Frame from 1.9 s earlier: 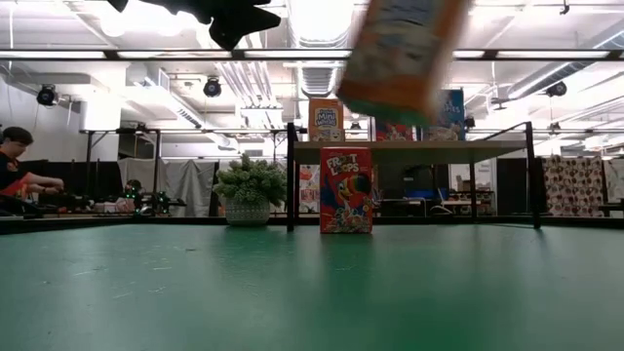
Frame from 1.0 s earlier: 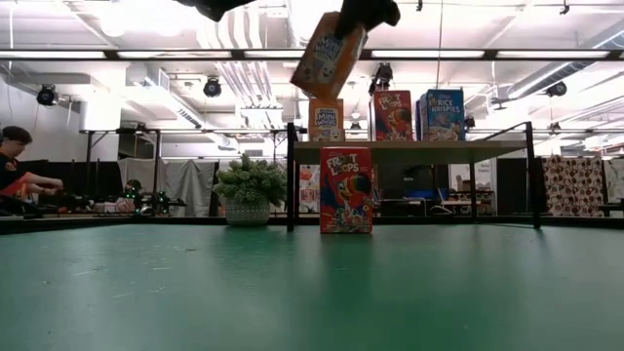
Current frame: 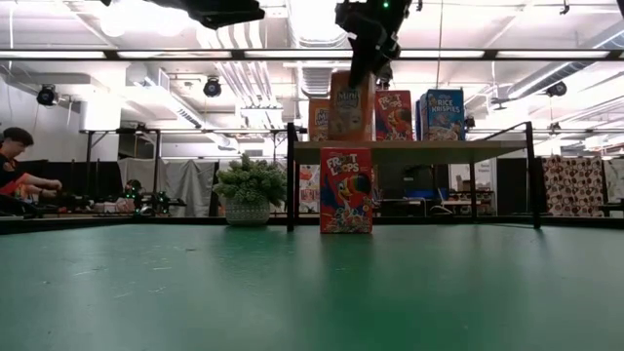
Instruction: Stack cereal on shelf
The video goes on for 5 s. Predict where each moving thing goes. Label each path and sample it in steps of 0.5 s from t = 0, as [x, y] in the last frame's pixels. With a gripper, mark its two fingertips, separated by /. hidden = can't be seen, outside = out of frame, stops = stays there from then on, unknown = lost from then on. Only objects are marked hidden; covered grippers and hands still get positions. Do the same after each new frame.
orange Mini Wheats cereal box: [351, 107] [354, 109] [355, 109] [351, 110] [335, 113] stops
robot's left gripper: [262, 14]/[256, 7] [262, 14]/[257, 7] [264, 17]/[258, 10] [269, 24]/[264, 19] stops
robot's right gripper: [351, 86]/[357, 88] [346, 73]/[354, 77] [378, 56]/[380, 60] [376, 86]/[376, 86] [352, 91]/[352, 91] [347, 87]/[347, 87] [340, 92]/[341, 92] [346, 96]/[347, 96] [351, 98]/[351, 98] [356, 83]/[356, 83] [351, 94]/[351, 94]

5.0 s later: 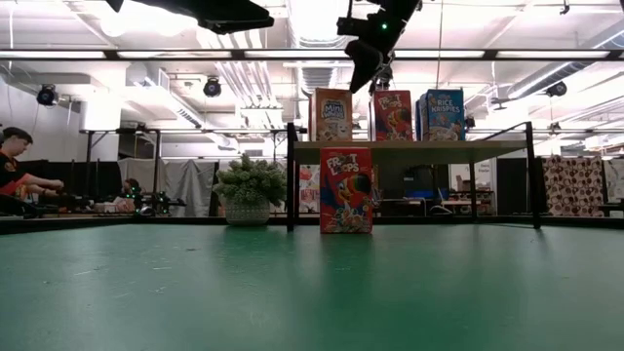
robot's left gripper: [271, 21]/[266, 16] [271, 22]/[266, 17] [271, 22]/[266, 16] [271, 22]/[267, 18] [274, 54]/[277, 53] [292, 92]/[292, 92] [301, 105]/[301, 105] [303, 107]/[303, 107] [308, 103]/[308, 103] stops
robot's right gripper: [351, 94]/[351, 94] [350, 94]/[350, 94] [352, 90]/[352, 90] [342, 83]/[342, 83] [333, 68]/[333, 68] [328, 59]/[328, 59] [330, 61]/[330, 61] [331, 63]/[331, 63] [333, 64]/[333, 65] [331, 65]/[331, 65] [340, 95]/[340, 95]

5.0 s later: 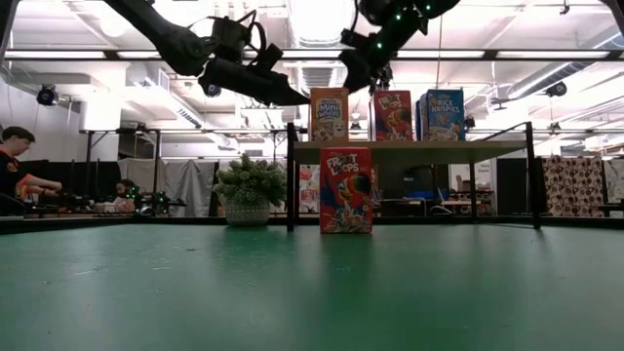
robot's left gripper: [307, 99]/[307, 99] [307, 110]/[307, 110] [306, 109]/[306, 109] [304, 108]/[304, 108] [299, 110]/[299, 110] [302, 105]/[302, 105] [308, 103]/[308, 103] [308, 103]/[308, 103] [301, 83]/[301, 83] [301, 53]/[301, 53] [301, 32]/[301, 32]
robot's right gripper: [340, 95]/[340, 95] [344, 104]/[344, 104] [343, 100]/[343, 100] [344, 98]/[344, 98] [345, 94]/[345, 94] [350, 83]/[350, 83] [347, 81]/[347, 81] [347, 81]/[347, 81] [345, 71]/[345, 71] [353, 86]/[353, 86] [360, 124]/[360, 124]

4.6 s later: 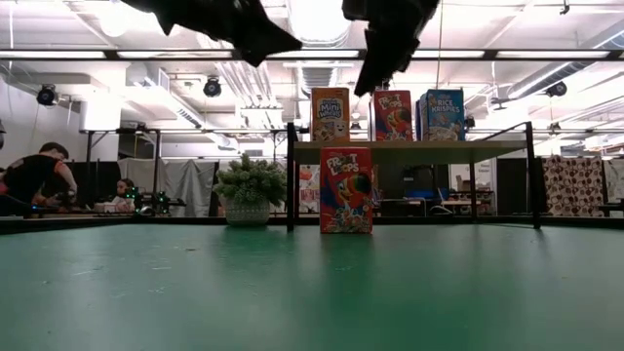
red Froot Loops cereal box: [346, 190] [346, 190] [346, 190] [346, 190] [345, 190] [341, 193] [339, 209] [338, 218] [336, 219] [349, 220] [355, 220]
robot's left gripper: [299, 45]/[299, 45] [302, 34]/[302, 34] [302, 74]/[302, 74] [304, 97]/[303, 97] [320, 130]/[321, 130] [320, 144]/[318, 145] [315, 155]/[310, 158] [311, 162]/[304, 164] [312, 163]/[303, 162] [312, 163]/[307, 162] [316, 187]/[316, 187]
robot's right gripper: [357, 93]/[357, 93] [358, 128]/[358, 128] [347, 136]/[347, 136] [350, 141]/[350, 141] [351, 146]/[351, 146] [351, 148]/[351, 148] [355, 152]/[355, 152] [355, 190]/[355, 190] [356, 206]/[356, 206] [381, 205]/[381, 205] [380, 191]/[380, 191]

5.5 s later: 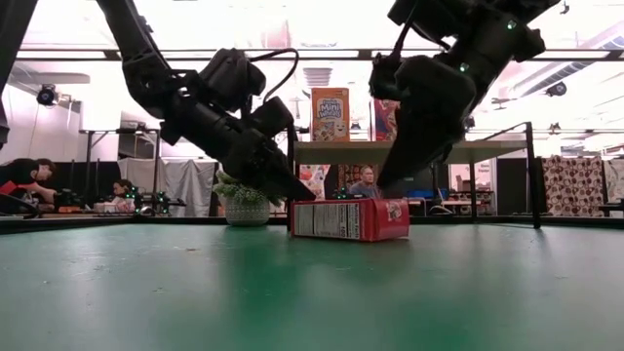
red Froot Loops cereal box: [350, 219] [346, 204] [345, 207] [345, 218] [346, 218] [344, 219] [333, 220] [331, 220] [333, 220] [337, 220] [348, 220]
robot's left gripper: [310, 202]/[310, 202] [304, 208]/[304, 208] [293, 225]/[293, 225] [293, 220]/[293, 220] [296, 201]/[296, 201] [287, 202]/[287, 202] [283, 202]/[283, 202] [275, 189]/[275, 189] [275, 193]/[276, 188] [278, 195]/[285, 173] [283, 191]/[290, 167]
robot's right gripper: [380, 186]/[380, 186] [374, 154]/[374, 155] [369, 145]/[370, 148] [368, 147]/[369, 149] [378, 170]/[379, 170] [376, 201]/[376, 201] [365, 187]/[365, 187] [371, 193]/[371, 193] [377, 198]/[377, 198] [380, 197]/[380, 197] [394, 199]/[394, 199]

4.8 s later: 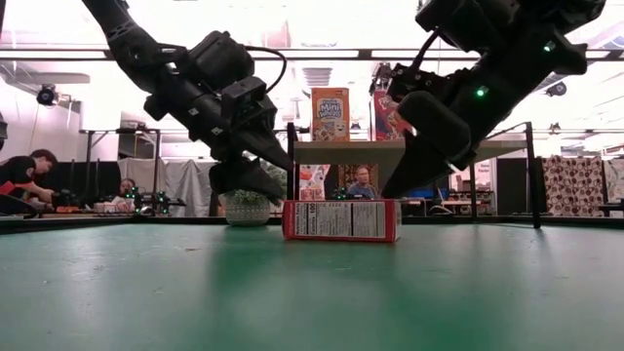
red Froot Loops cereal box: [341, 220] [357, 220] [361, 213] [363, 210] [363, 210] [366, 210] [367, 215] [366, 220] [384, 198] [403, 176] [405, 176]
robot's left gripper: [282, 191]/[289, 168] [283, 192]/[290, 168] [295, 177]/[301, 150] [296, 177]/[306, 149] [304, 194]/[317, 159] [322, 208]/[333, 168] [331, 178]/[336, 146] [328, 158]/[331, 127] [321, 165]/[324, 136] [328, 160]/[332, 122] [332, 161]/[335, 127]
robot's right gripper: [386, 197]/[386, 197] [404, 200]/[404, 200] [414, 204]/[414, 204] [419, 207]/[419, 207] [419, 207]/[419, 207] [419, 208]/[419, 208] [419, 196]/[419, 196] [416, 190]/[416, 190] [429, 201]/[429, 201] [441, 211]/[441, 211] [443, 211]/[443, 211]

